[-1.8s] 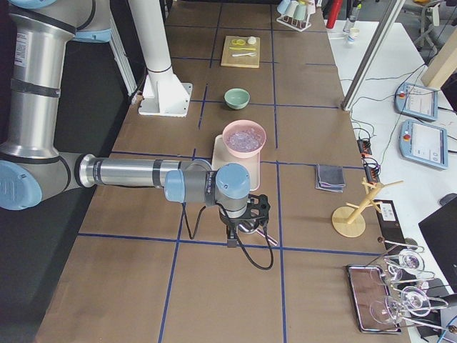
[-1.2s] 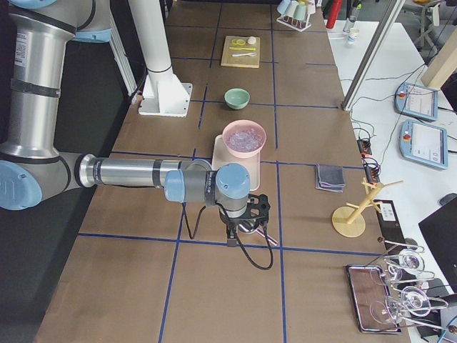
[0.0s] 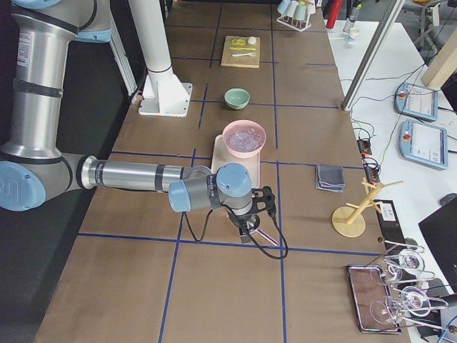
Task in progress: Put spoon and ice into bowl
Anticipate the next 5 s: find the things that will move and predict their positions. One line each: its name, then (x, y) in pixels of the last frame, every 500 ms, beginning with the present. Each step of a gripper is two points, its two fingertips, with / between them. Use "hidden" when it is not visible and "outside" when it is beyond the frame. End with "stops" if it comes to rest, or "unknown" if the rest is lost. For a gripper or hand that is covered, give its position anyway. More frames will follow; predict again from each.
white spoon: (244, 54) (244, 54) (244, 54) (244, 54) (244, 54) (244, 54) (244, 54) (246, 55) (249, 56) (250, 59) (242, 73)
robot's left gripper: outside (261, 10)/(261, 16) (251, 31)/(252, 38) (244, 44)/(245, 51) (242, 48)/(243, 56) (242, 52)/(242, 56) (242, 53)/(242, 57) (242, 54)/(242, 57) (242, 55)/(243, 56) (248, 59)/(249, 60) (244, 71)/(244, 72)

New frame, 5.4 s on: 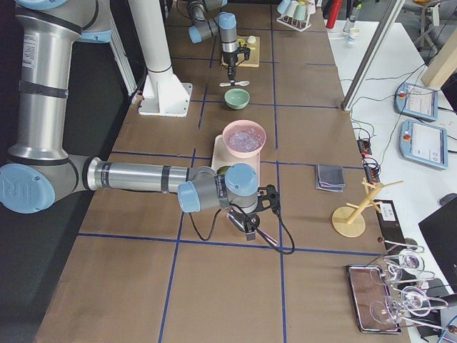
white spoon: (235, 84) (233, 90) (231, 96) (231, 96) (231, 96) (231, 96) (231, 96) hidden hidden hidden hidden
robot's left gripper: (233, 84)/(233, 85) (229, 94)/(228, 95) (232, 90)/(228, 96) (243, 75)/(240, 81) (248, 46)/(245, 54) (250, 20)/(245, 27) outside outside stops
robot's right gripper: (244, 210)/(249, 234) (243, 211)/(249, 235) (244, 211)/(249, 235) (244, 211)/(249, 234) (252, 200)/(256, 223) (258, 170)/(260, 191) (255, 142)/(257, 161) (251, 127)/(252, 144) (246, 118)/(246, 133) (241, 121)/(242, 136) (240, 126)/(241, 139)

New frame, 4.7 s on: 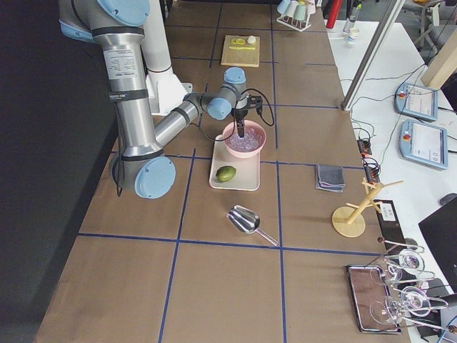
clear ice cube: (240, 140) (240, 140) (240, 139) (242, 134) (245, 123) (248, 114) (241, 108) (235, 103) stops
robot's right gripper: (241, 123)/(242, 137) (240, 127)/(240, 141) (240, 129)/(240, 141) (240, 135)/(240, 139) (243, 130)/(243, 134) (249, 111)/(248, 115) (241, 102)/(240, 105) (236, 103)/(235, 106) (235, 102)/(234, 106) (237, 94)/(233, 105) (249, 92)/(246, 104)

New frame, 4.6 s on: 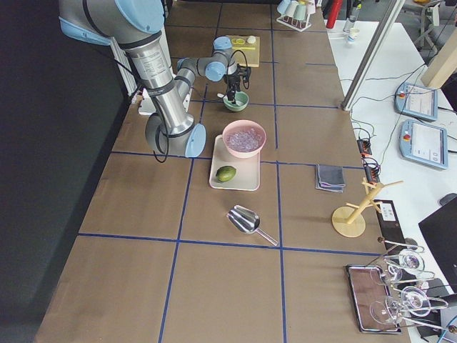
robot's right gripper: (238, 93)/(234, 104) (251, 94)/(248, 106) (260, 118)/(261, 131) (260, 156)/(265, 173) (241, 194)/(246, 217) (225, 214)/(225, 239) stops

